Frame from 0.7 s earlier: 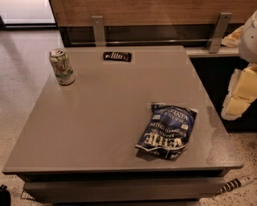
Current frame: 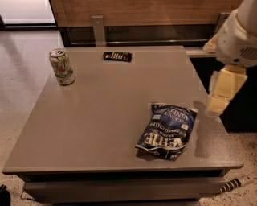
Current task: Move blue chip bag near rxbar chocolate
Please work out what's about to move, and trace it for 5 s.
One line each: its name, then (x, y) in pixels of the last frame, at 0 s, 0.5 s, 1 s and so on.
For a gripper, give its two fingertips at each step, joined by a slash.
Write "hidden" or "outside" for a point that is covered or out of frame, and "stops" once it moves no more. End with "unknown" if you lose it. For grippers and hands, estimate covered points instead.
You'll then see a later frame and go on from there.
blue chip bag: (168, 131) (168, 131) (168, 131) (168, 134) (168, 137) (167, 137) (168, 138) (168, 138) (171, 121) (175, 93) (179, 64)
robot gripper with yellow fingers: (212, 115)/(204, 49) (190, 122)/(183, 64) (168, 129)/(163, 78) (170, 142)/(167, 95) (169, 146)/(169, 106) (167, 145)/(168, 116) (167, 145)/(169, 126) (167, 145)/(169, 131) (170, 126)/(172, 113) (175, 97)/(176, 86) (179, 68)/(181, 58)

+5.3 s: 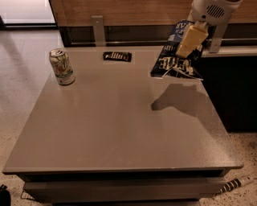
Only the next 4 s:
blue chip bag: (179, 52) (177, 43) (174, 39) (166, 31) (160, 28) (157, 28) (154, 31) (151, 34) (150, 36)
robot gripper with yellow fingers: (181, 56)/(182, 46) (178, 47)/(179, 37) (175, 43)/(177, 33) (167, 34)/(168, 27) (161, 29)/(162, 23) (157, 28)/(157, 22) (154, 31)/(154, 26) (151, 34)/(151, 29) (150, 36)/(150, 31)

